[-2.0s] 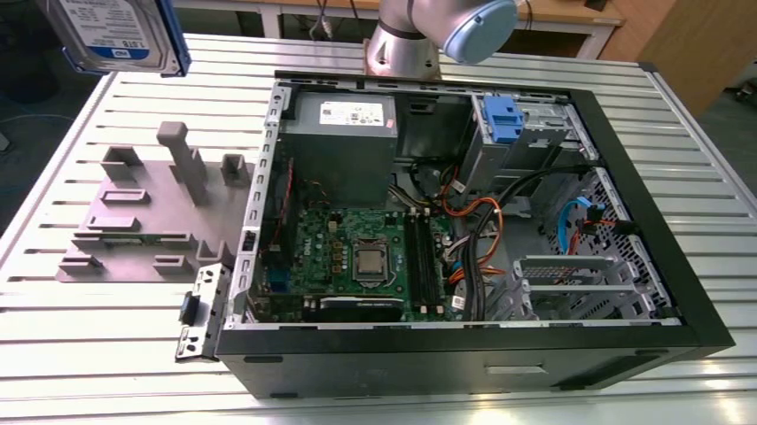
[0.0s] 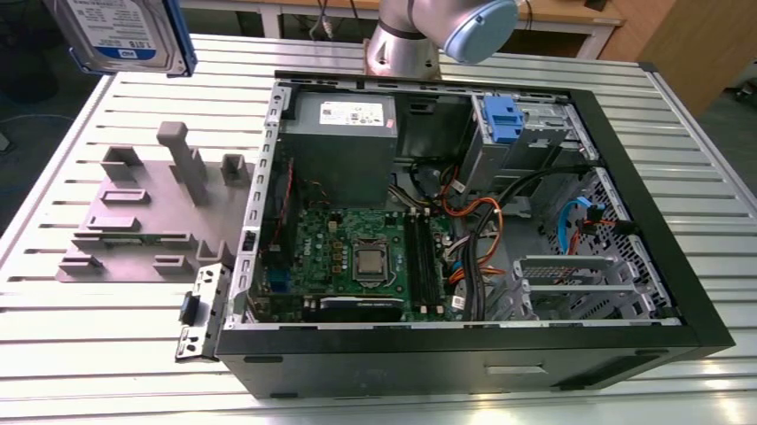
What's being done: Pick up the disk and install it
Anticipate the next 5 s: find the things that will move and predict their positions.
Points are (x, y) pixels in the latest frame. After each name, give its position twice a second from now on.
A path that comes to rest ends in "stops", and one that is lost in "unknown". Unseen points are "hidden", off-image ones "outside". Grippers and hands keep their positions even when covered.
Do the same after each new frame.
hard disk in blue caddy: (122, 26) (123, 26) (125, 26) (126, 26) (128, 26) (130, 27) (132, 27) stops

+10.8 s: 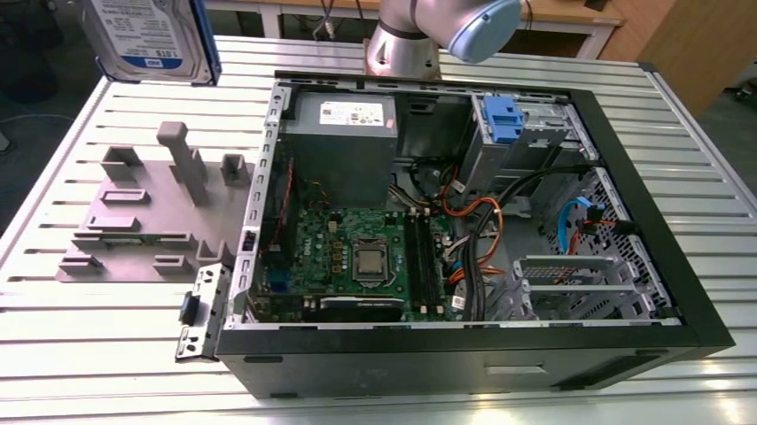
hard disk in blue caddy: (149, 32) (154, 33) (155, 33) (156, 33) (159, 33) (160, 33) (160, 33) (161, 33) (164, 33) stops

